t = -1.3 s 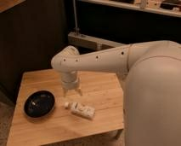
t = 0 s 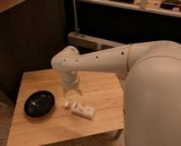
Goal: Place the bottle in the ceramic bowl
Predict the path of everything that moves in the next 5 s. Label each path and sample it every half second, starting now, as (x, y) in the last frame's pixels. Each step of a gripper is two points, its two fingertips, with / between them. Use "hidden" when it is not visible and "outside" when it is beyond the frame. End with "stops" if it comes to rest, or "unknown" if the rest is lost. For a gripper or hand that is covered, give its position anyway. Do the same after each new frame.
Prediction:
robot's right gripper: (64, 95)/(82, 93) (64, 95)/(82, 93) (63, 94)/(80, 91) (63, 93)/(77, 83) (63, 93)/(76, 81) (66, 95)/(78, 83) (70, 104)/(81, 90) (72, 111)/(83, 98) (74, 113)/(85, 99) (76, 113)/(85, 101) (75, 116)/(85, 103)

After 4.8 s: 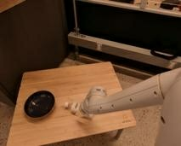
white labeled plastic bottle: (81, 110) (80, 111) (80, 111) (79, 111) (73, 105) (61, 95) (51, 92) (40, 88) (36, 89) (36, 92) (41, 97)
robot's right gripper: (75, 115)/(85, 102) (75, 117)/(85, 104) (74, 116)/(83, 104) (75, 112)/(79, 107) (72, 104)/(74, 102) (60, 92)/(62, 90) (50, 85)/(52, 83) (40, 86)/(42, 85) (34, 90)/(39, 85) (31, 96)/(42, 84) (33, 98)/(43, 86)

